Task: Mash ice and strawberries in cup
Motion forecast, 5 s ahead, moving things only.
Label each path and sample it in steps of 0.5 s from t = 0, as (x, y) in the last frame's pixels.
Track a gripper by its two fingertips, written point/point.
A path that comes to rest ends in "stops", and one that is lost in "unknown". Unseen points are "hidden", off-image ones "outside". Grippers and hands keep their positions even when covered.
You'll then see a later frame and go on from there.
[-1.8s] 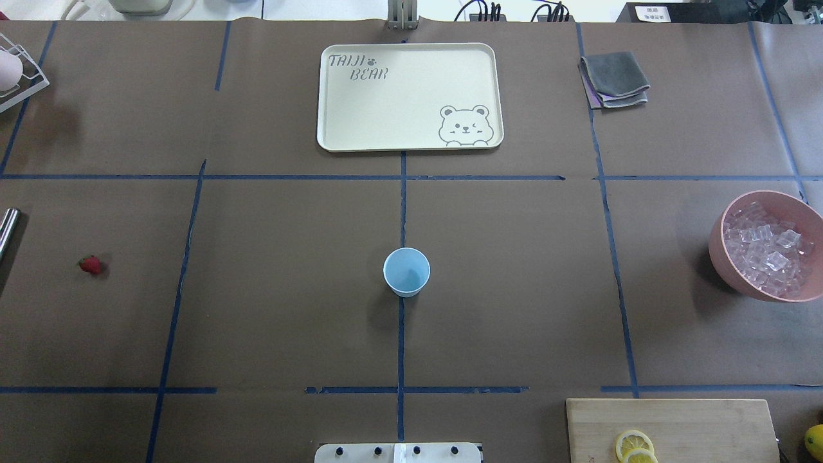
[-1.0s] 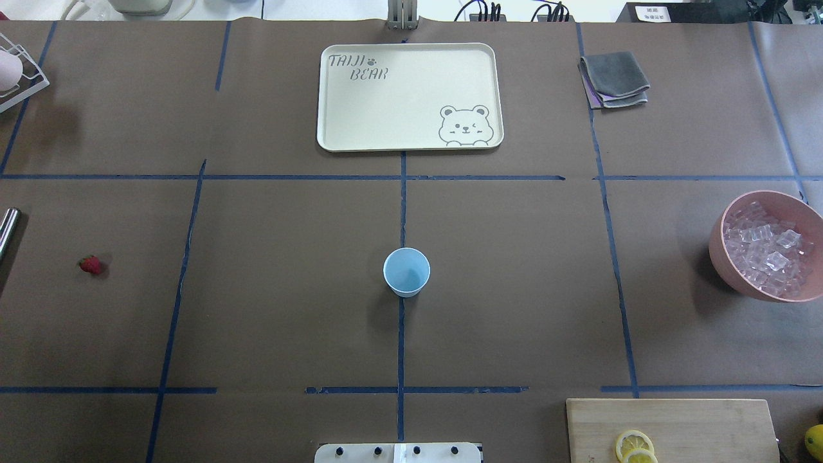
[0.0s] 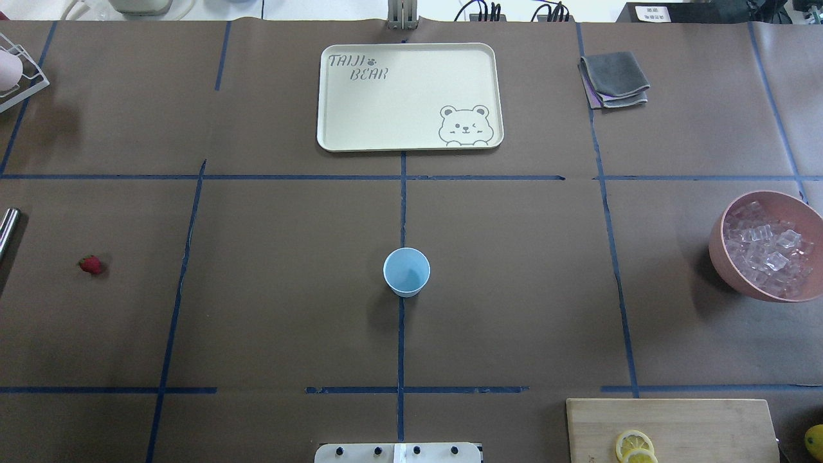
clear ice cube: (755, 252) (755, 252) (755, 252) (755, 252) (755, 252) (758, 243) (754, 219) (748, 193) hidden hidden hidden
robot's right gripper: outside (773, 219)/(807, 188) (750, 237)/(781, 204) (748, 250)/(777, 219) (753, 253)/(778, 226) (757, 242)/(765, 233) (766, 226)/(774, 218) (744, 199)/(753, 194) (608, 199)/(620, 197) (465, 228)/(477, 228) (395, 276)/(408, 276)

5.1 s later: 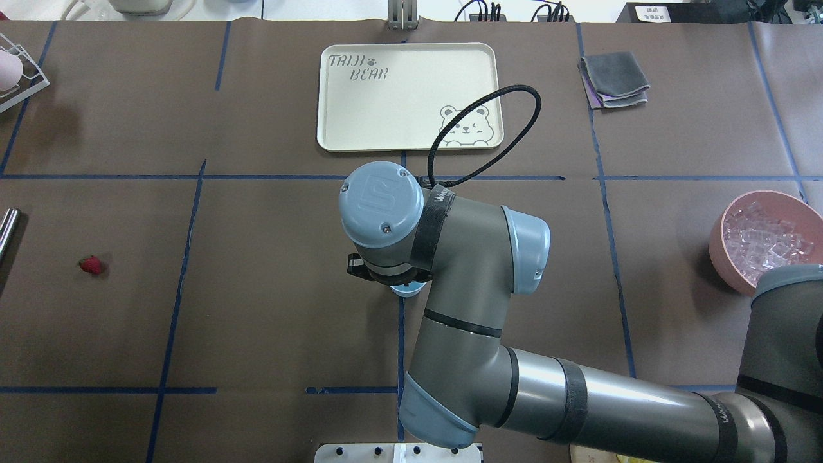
robot's right gripper: (392, 282)/(405, 282) (386, 286)/(413, 286) (377, 267)/(431, 268) (469, 219)/(524, 213) (614, 193)/(667, 179) (741, 200)/(797, 200) (772, 229)/(818, 245) (746, 260)/(785, 274) (752, 268)/(790, 280) (750, 267)/(787, 276) (756, 264)/(794, 271)

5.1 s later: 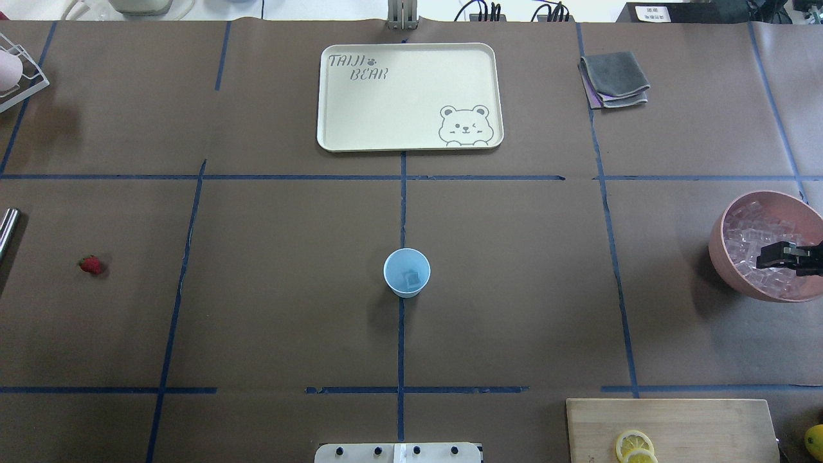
clear ice cube: (764, 262) (764, 262) (764, 262) (770, 255) (770, 239) (708, 215) (576, 206) (487, 213) hidden hidden (400, 282)
robot's right gripper: (758, 262)/(795, 269) (761, 261)/(793, 267) (760, 262)/(790, 266) (772, 255)/(789, 258) (779, 239)/(797, 242) (706, 212)/(723, 213) (561, 199)/(579, 197) (442, 227)/(461, 225) (392, 261)/(411, 261) (392, 264)/(413, 262) (379, 251)/(433, 248)

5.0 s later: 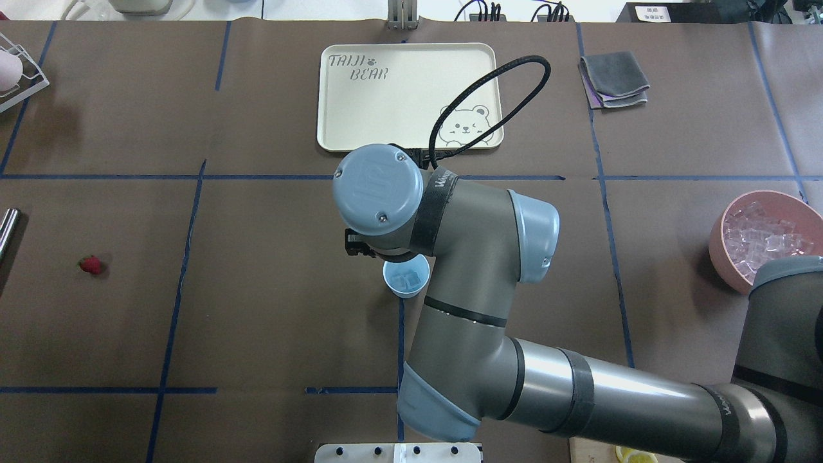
robot's right gripper: (379, 250)/(434, 247) (466, 189)/(522, 182) (617, 155)/(671, 136) (760, 182)/(807, 159) (790, 217)/outside (767, 232)/(812, 217) (760, 237)/(807, 232) (758, 244)/(796, 242) (759, 245)/(792, 243) (762, 248)/(789, 246) (766, 240)/(778, 239)

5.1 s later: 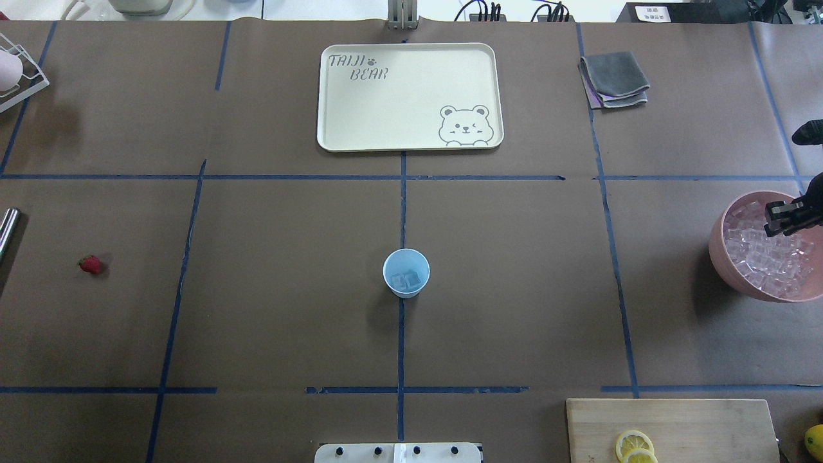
clear ice cube: (769, 226) (713, 182) hidden hidden hidden hidden hidden (404, 275) stops
robot's right gripper: (767, 232)/(780, 231) (710, 183)/(723, 182) (579, 184)/(591, 181) (474, 220)/(487, 217) (403, 264)/(415, 262) (400, 280)/(413, 278) (388, 281)/(424, 277) (408, 220)/(462, 217) (539, 131)/(593, 124) (736, 113)/(787, 97) outside

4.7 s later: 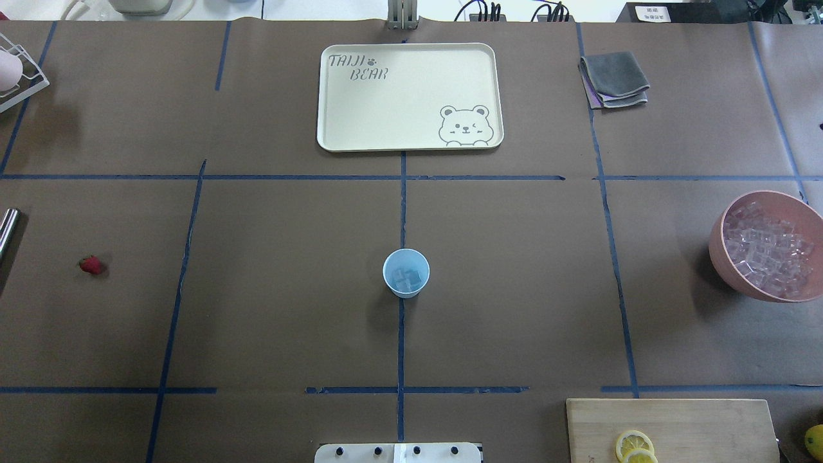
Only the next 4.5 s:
robot's left gripper: outside outside outside outside/(7, 194) (24, 232)/(70, 242) (34, 257)/(78, 267) (51, 256)/(96, 267) (77, 258)/(110, 264) (89, 261)/(104, 264) (115, 238)/(130, 241)

